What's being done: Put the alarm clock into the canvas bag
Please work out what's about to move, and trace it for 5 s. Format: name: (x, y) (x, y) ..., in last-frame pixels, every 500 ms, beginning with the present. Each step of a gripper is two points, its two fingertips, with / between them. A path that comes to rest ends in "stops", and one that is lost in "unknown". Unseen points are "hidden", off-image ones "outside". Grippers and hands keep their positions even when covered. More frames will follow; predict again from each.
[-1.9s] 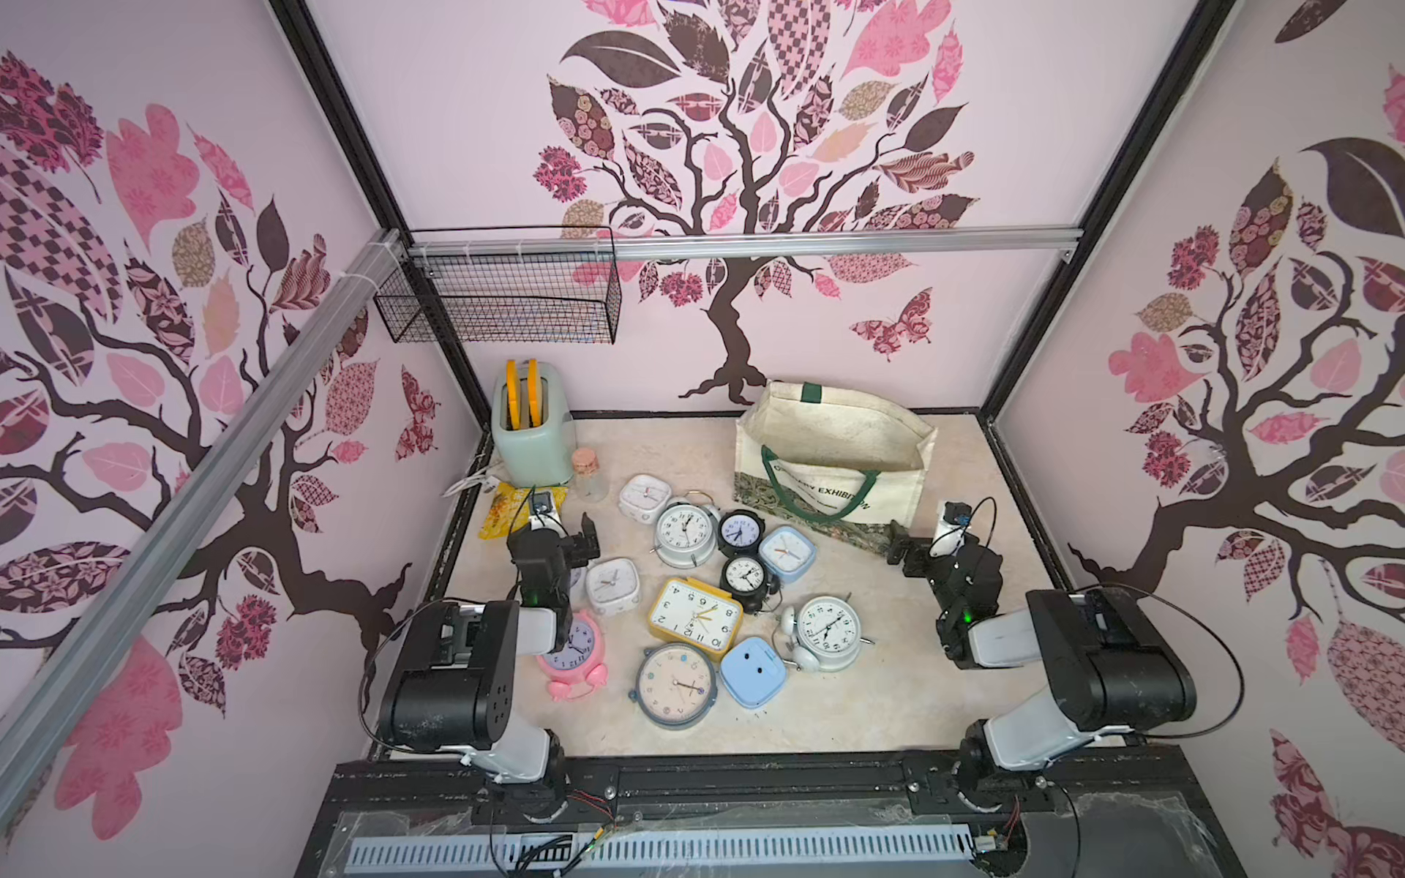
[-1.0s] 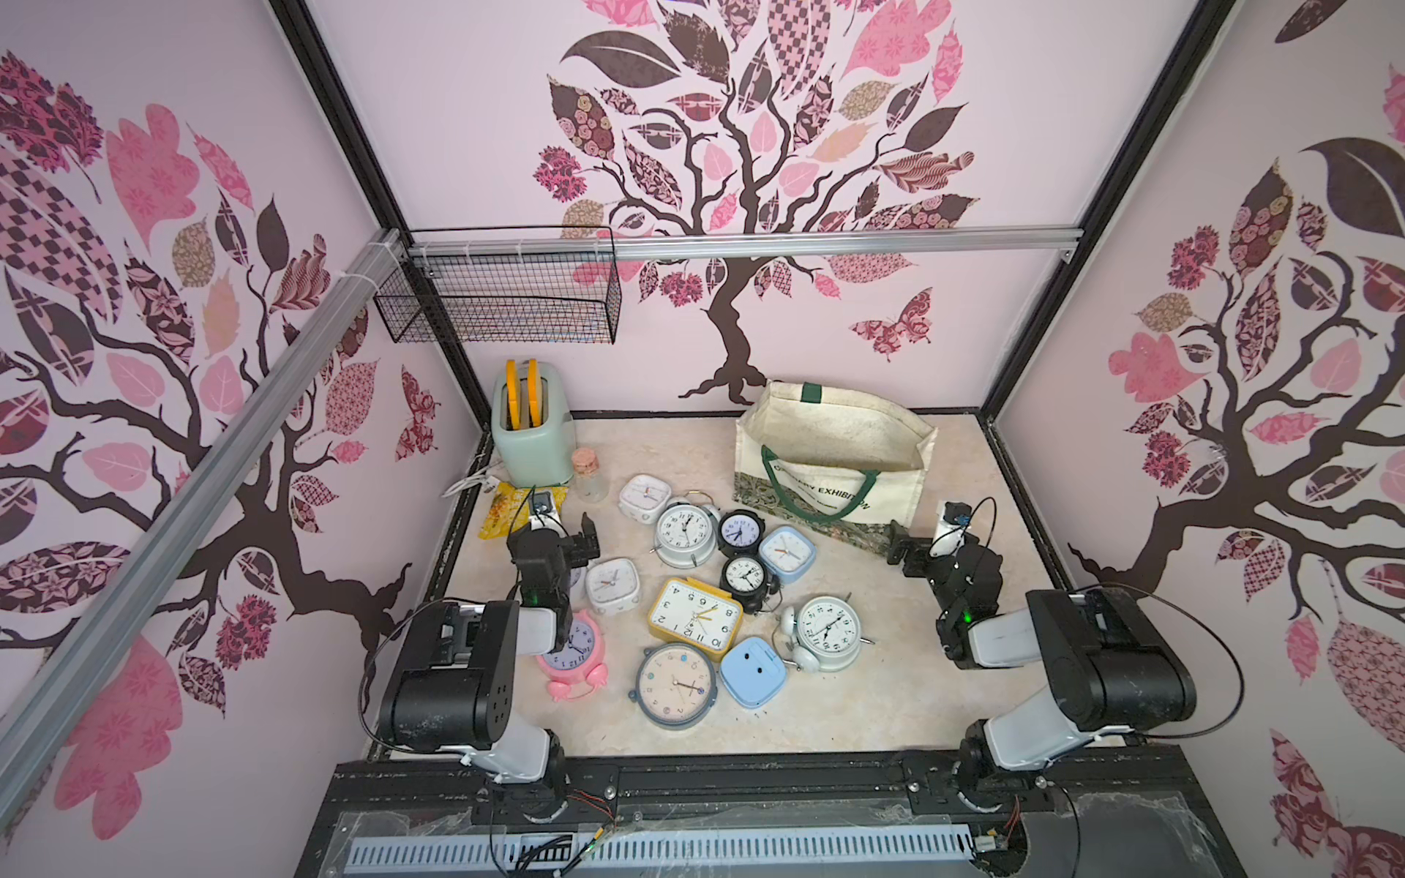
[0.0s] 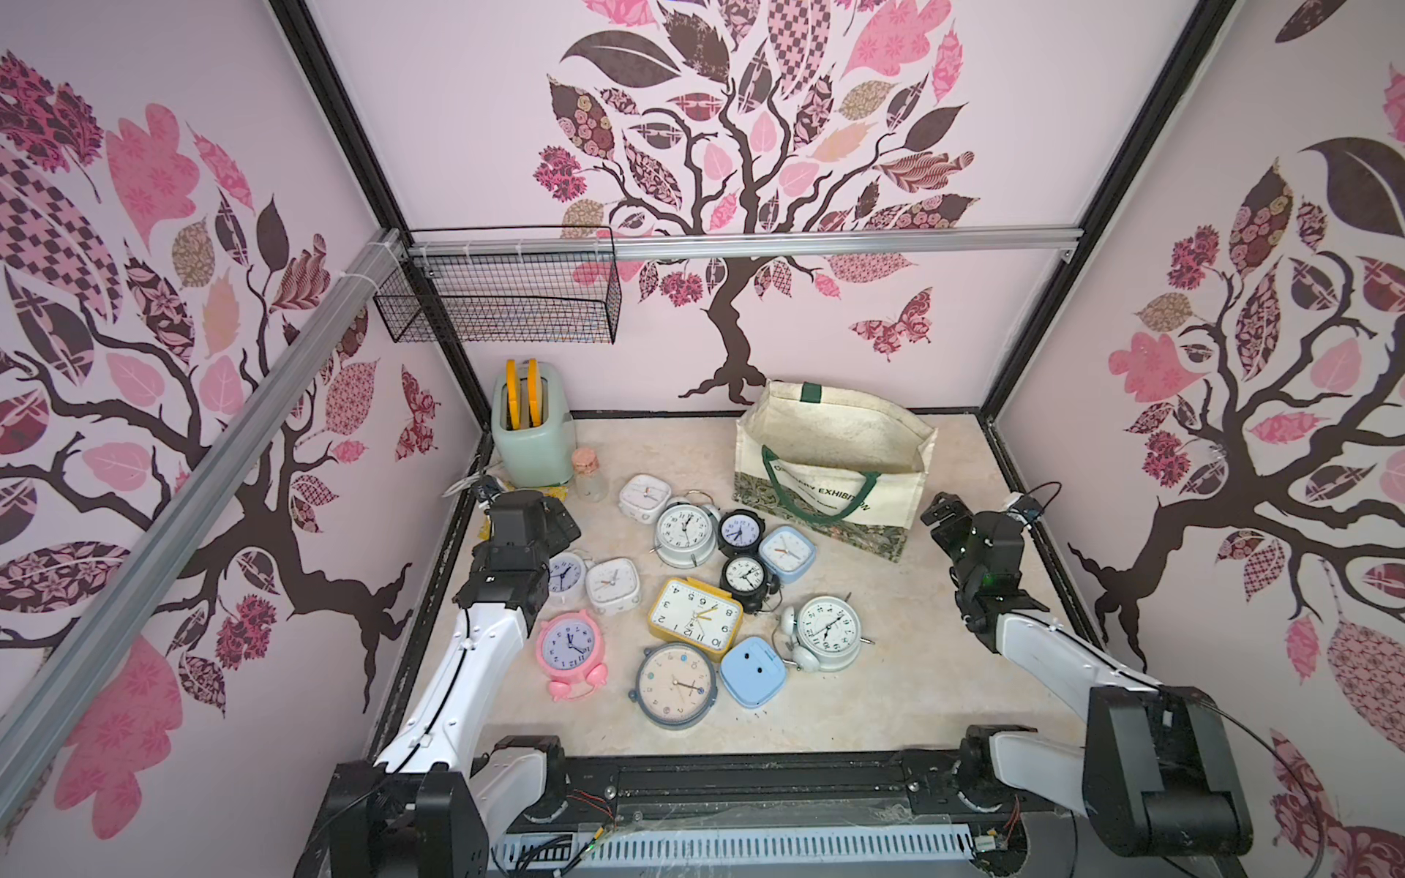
small white twin-bell alarm clock: (564, 582) (564, 582) (564, 582) (564, 582) (564, 582) (564, 582) (564, 582) (564, 581) (564, 579) hidden (702, 482)
robot's left gripper: (505, 540)/(557, 509) (514, 586)/(566, 555) (524, 589)/(576, 565) (530, 588)/(581, 567) (534, 588)/(584, 566) (533, 588)/(578, 566) (538, 585)/(584, 556) (540, 593)/(583, 559) (543, 595)/(578, 563) (562, 540)/(606, 517) (694, 494)/(730, 503)
robot's right gripper: (940, 495)/(973, 533) (902, 495)/(934, 532) (843, 526)/(889, 542) (825, 536)/(869, 548) (817, 538)/(859, 548) (814, 537)/(856, 547) (813, 536)/(854, 546) (811, 537)/(852, 547) (809, 537)/(850, 547) (805, 512)/(845, 523) (779, 489)/(815, 500)

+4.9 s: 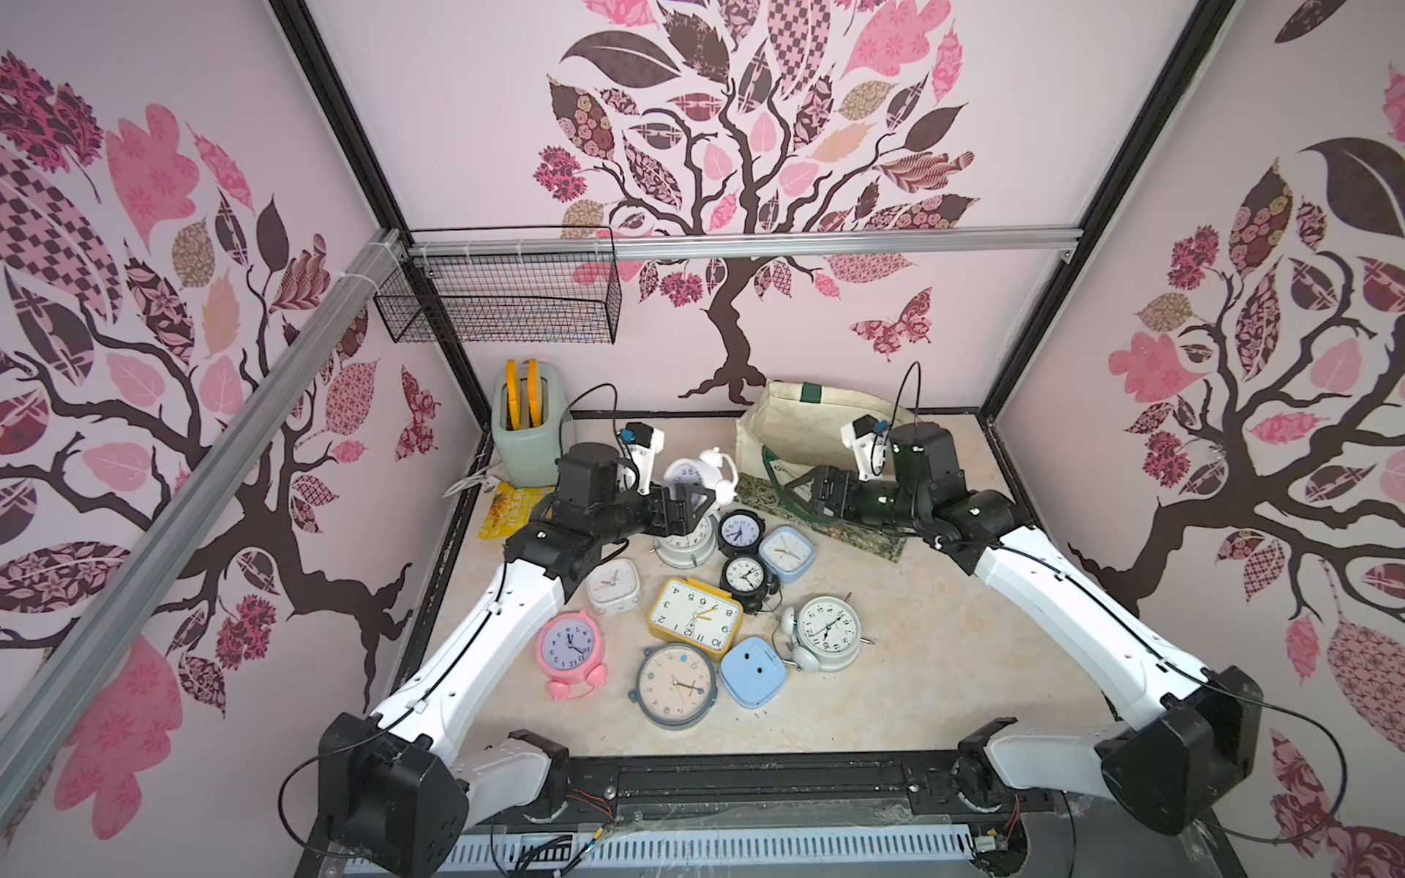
small white twin-bell alarm clock: (698, 481) (719, 488) (732, 494) (733, 499) (733, 500) (738, 498) (752, 484) (773, 464) (790, 448) hidden hidden
robot's left gripper: (673, 492)/(712, 496) (708, 495)/(743, 507) (709, 500)/(744, 512) (711, 505)/(746, 517) (710, 505)/(745, 516) (708, 505)/(746, 518) (677, 485)/(725, 491) (647, 527)/(699, 533) (650, 538)/(701, 545) (643, 536)/(695, 542) (613, 560)/(668, 555)
robot's right gripper: (784, 490)/(822, 502) (769, 491)/(794, 498) (758, 494)/(775, 497) (760, 491)/(770, 493) (760, 490)/(767, 491) (762, 492)/(765, 493) (829, 399)/(832, 401) (832, 427)/(836, 428) (798, 446)/(801, 447) (792, 457)/(806, 463) (811, 424)/(846, 439)

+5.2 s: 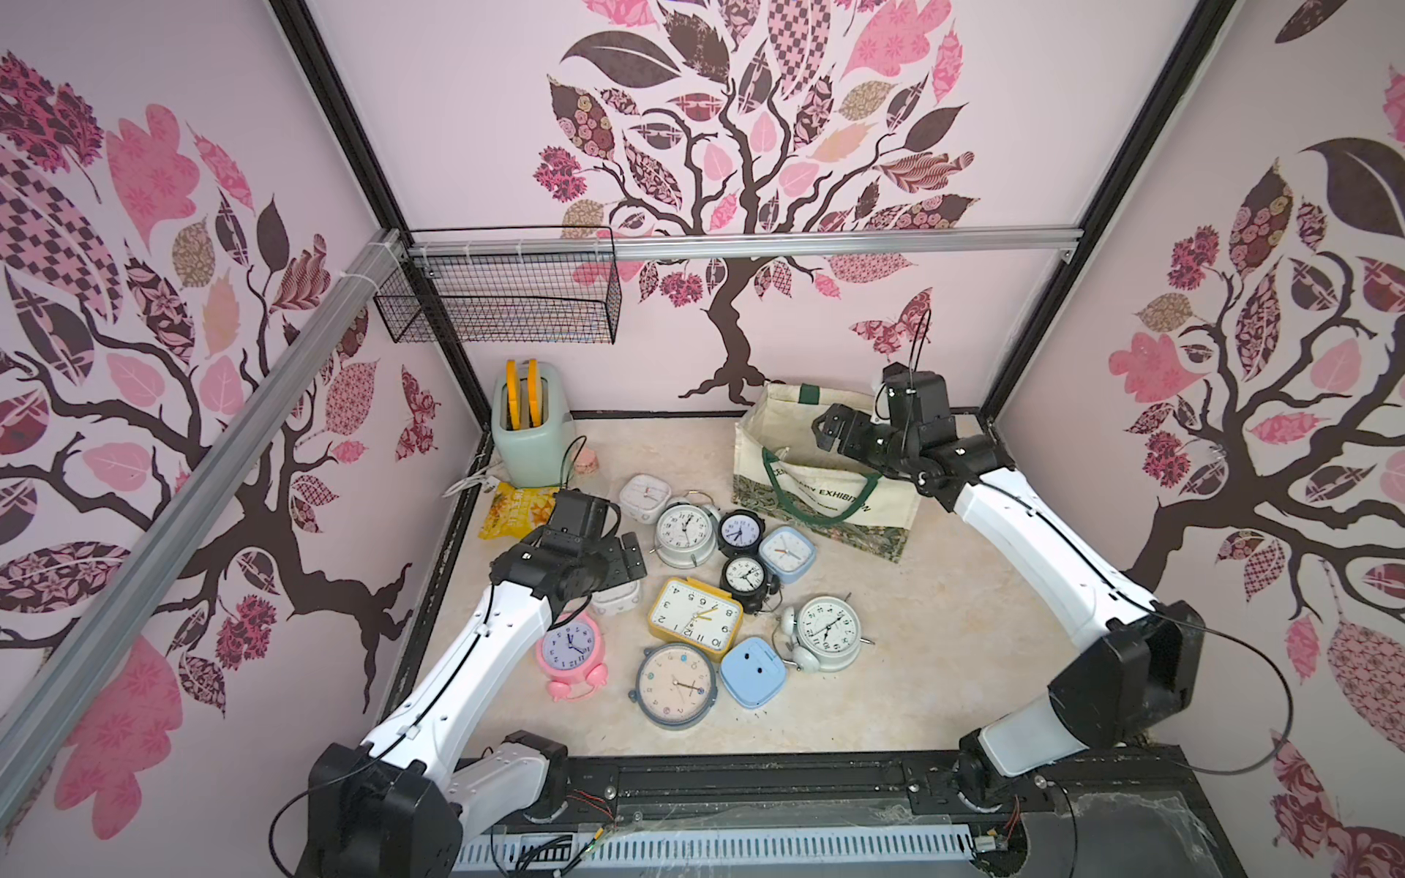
white square alarm clock: (612, 586) (612, 586) (612, 586) (612, 586) (620, 576) (666, 513) (711, 494) (737, 509) (742, 511) (742, 510) (752, 494)
robot's left gripper: (583, 575)/(638, 558) (582, 591)/(635, 572) (585, 592)/(637, 574) (587, 595)/(638, 577) (590, 588)/(638, 572) (635, 517)/(686, 516) (714, 491)/(749, 524) (734, 503)/(763, 544) (733, 501)/(765, 543) (731, 500)/(765, 542) (723, 491)/(765, 528)
robot's right gripper: (812, 425)/(858, 443) (780, 483)/(827, 489) (772, 499)/(816, 503) (762, 508)/(805, 509) (762, 509)/(805, 509) (760, 488)/(805, 488) (759, 471)/(806, 469) (739, 514)/(782, 505) (744, 514)/(776, 509) (748, 509)/(771, 507) (754, 492)/(774, 491)

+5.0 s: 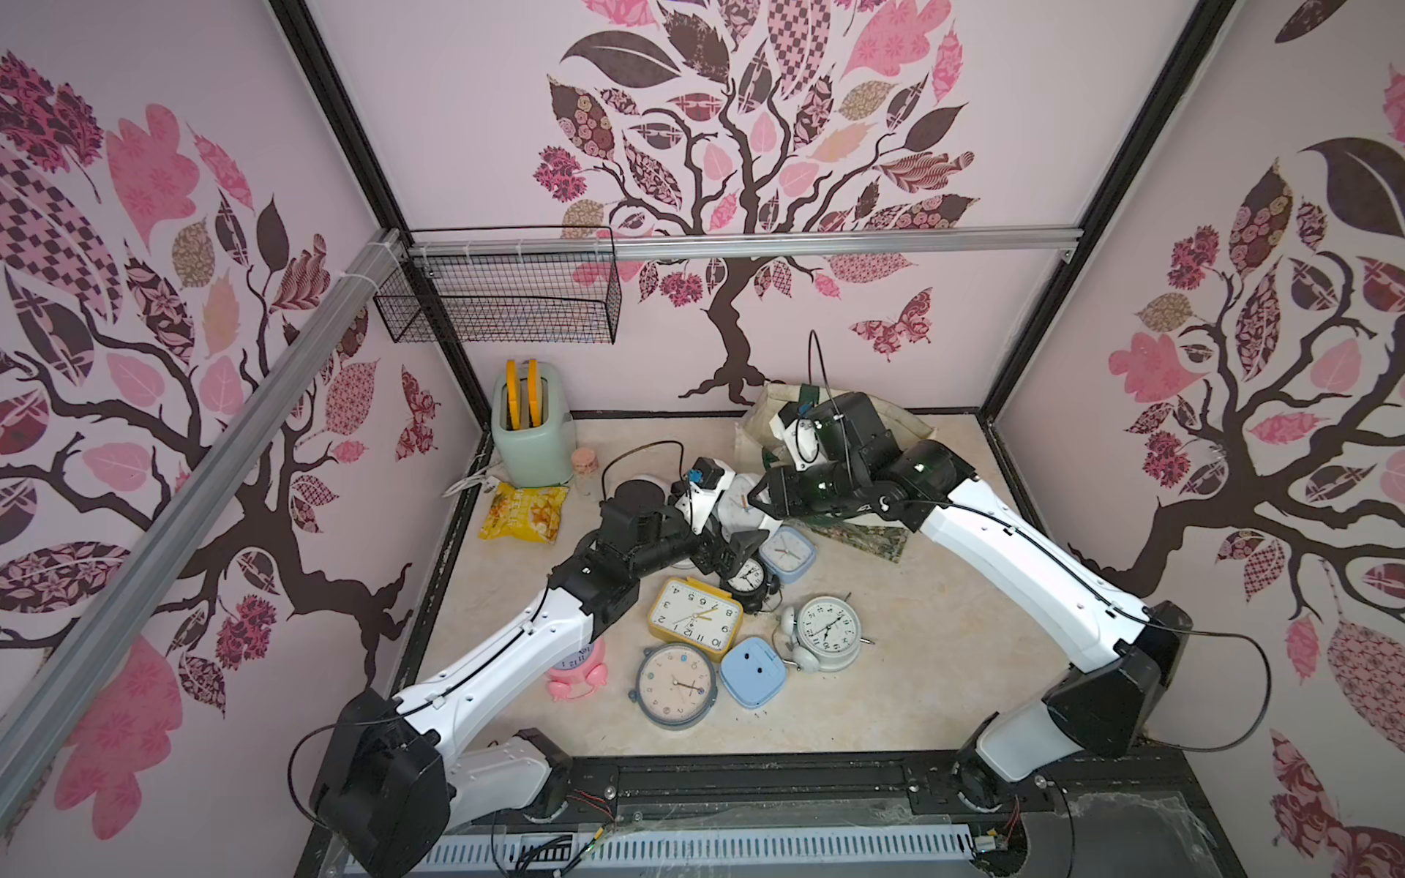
white square alarm clock: (744, 500) (863, 406) (852, 450) hidden hidden hidden hidden hidden hidden hidden hidden
robot's left gripper: (726, 493)/(766, 532) (684, 477)/(737, 497) (656, 491)/(712, 508) (649, 493)/(706, 507) (615, 536)/(674, 539) (533, 601)/(590, 569) (518, 663)/(563, 615) (562, 662)/(605, 616) (542, 664)/(582, 613) (546, 655)/(582, 605) (529, 665)/(568, 615)
robot's right gripper: (752, 497)/(773, 495) (861, 393)/(882, 401) (842, 439)/(864, 443) (833, 469)/(854, 472) (819, 474)/(850, 480) (827, 436)/(878, 447) (777, 494)/(829, 494) (769, 500)/(819, 498) (765, 509)/(814, 507) (731, 549)/(777, 535) (725, 553)/(770, 540)

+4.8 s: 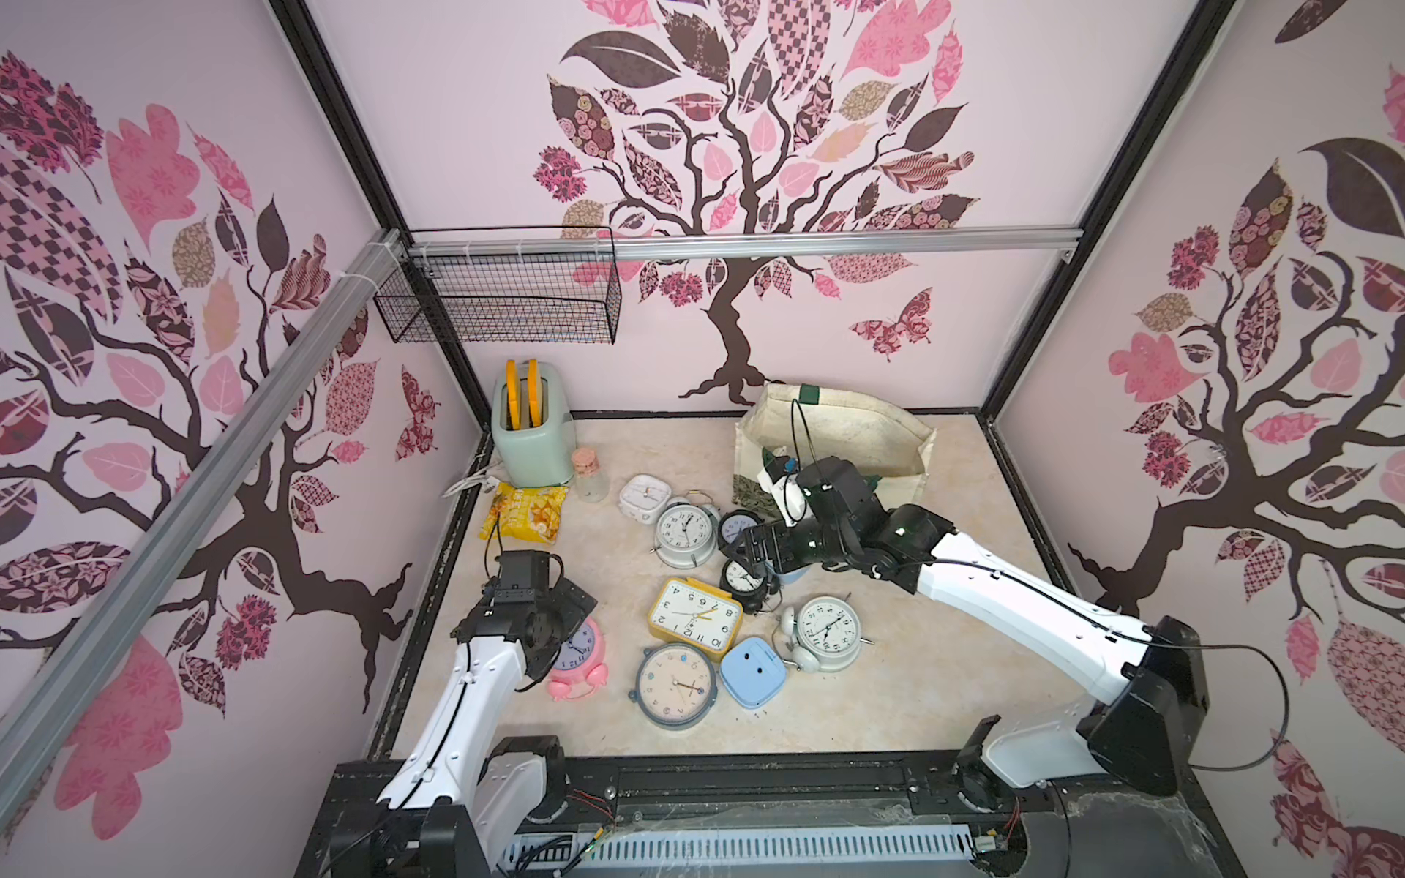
pink twin-bell alarm clock: (571, 652) (581, 646) (593, 632) (615, 586) (610, 582) (605, 578) (607, 576) (612, 575) (616, 573) (627, 568) (632, 565)
robot's left gripper: (548, 652)/(584, 604) (539, 677)/(575, 626) (590, 659)/(627, 616) (617, 614)/(651, 574) (570, 581)/(615, 546) (556, 584)/(600, 551) (576, 579)/(618, 548) (612, 603)/(656, 574) (574, 599)/(617, 566) (602, 591)/(645, 564) (605, 600)/(654, 579)
robot's right gripper: (728, 552)/(774, 538) (723, 555)/(767, 542) (723, 558)/(767, 543) (723, 558)/(768, 544) (732, 551)/(776, 540) (725, 568)/(766, 556) (726, 600)/(766, 588) stops

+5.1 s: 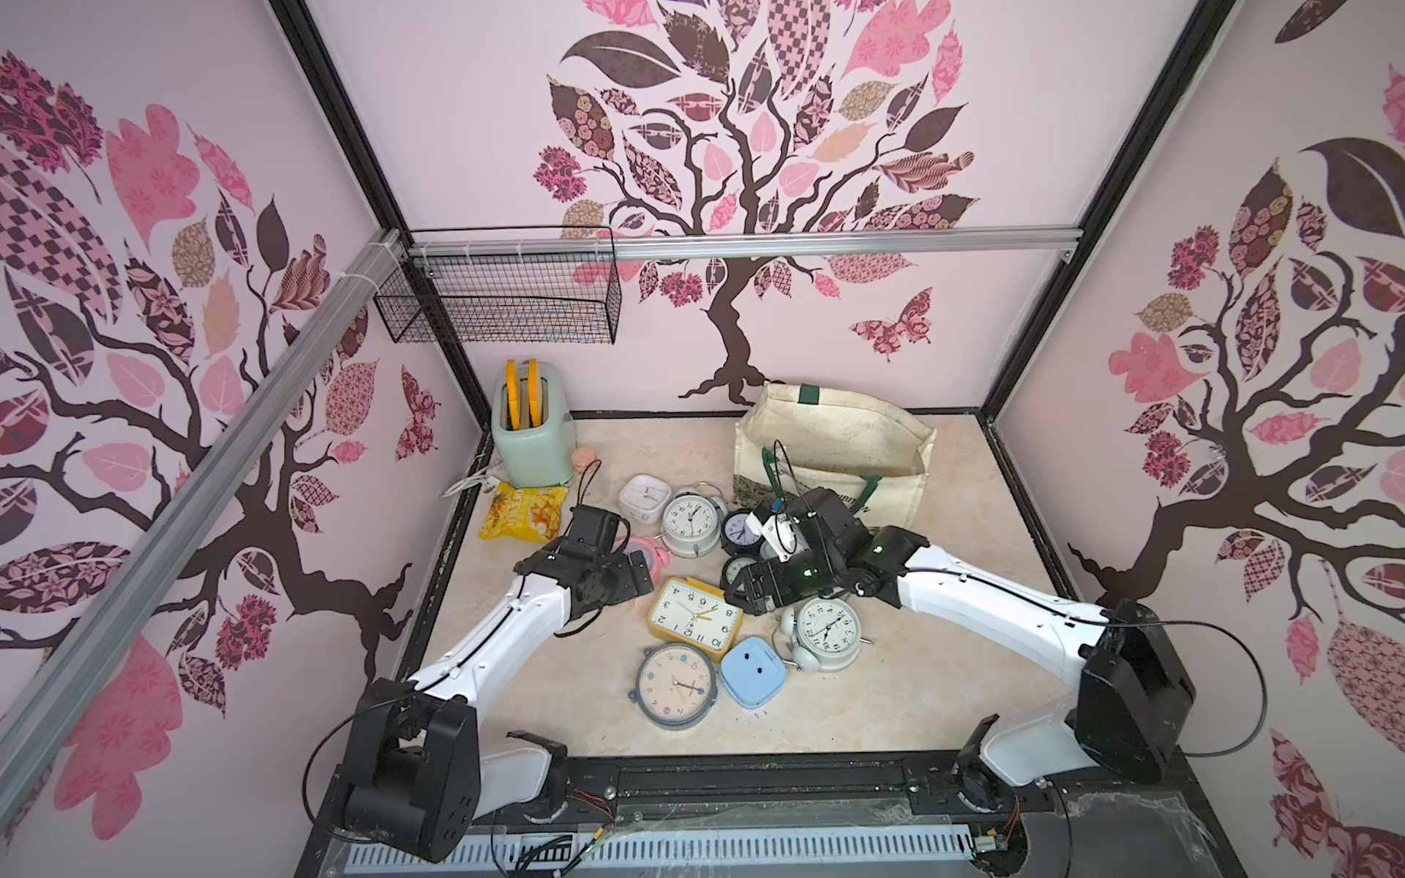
pink twin-bell alarm clock: (632, 564) (632, 564) (632, 562) (631, 559) (631, 552) (645, 525) (679, 508) (719, 507) (760, 505) stops
robot's left gripper: (593, 596)/(644, 578) (589, 583)/(641, 588) (593, 575)/(639, 591) (598, 573)/(641, 589) (605, 573)/(646, 585) (599, 550)/(642, 555) (696, 524)/(729, 552) (732, 509)/(761, 546) stops
robot's right gripper: (726, 598)/(766, 585) (725, 600)/(763, 587) (723, 604)/(761, 592) (725, 605)/(763, 593) (725, 601)/(764, 590) (727, 556)/(768, 551) (748, 461)/(785, 468) (778, 455)/(810, 464) (789, 461)/(811, 468) (793, 475)/(809, 480) (796, 475)/(805, 478)

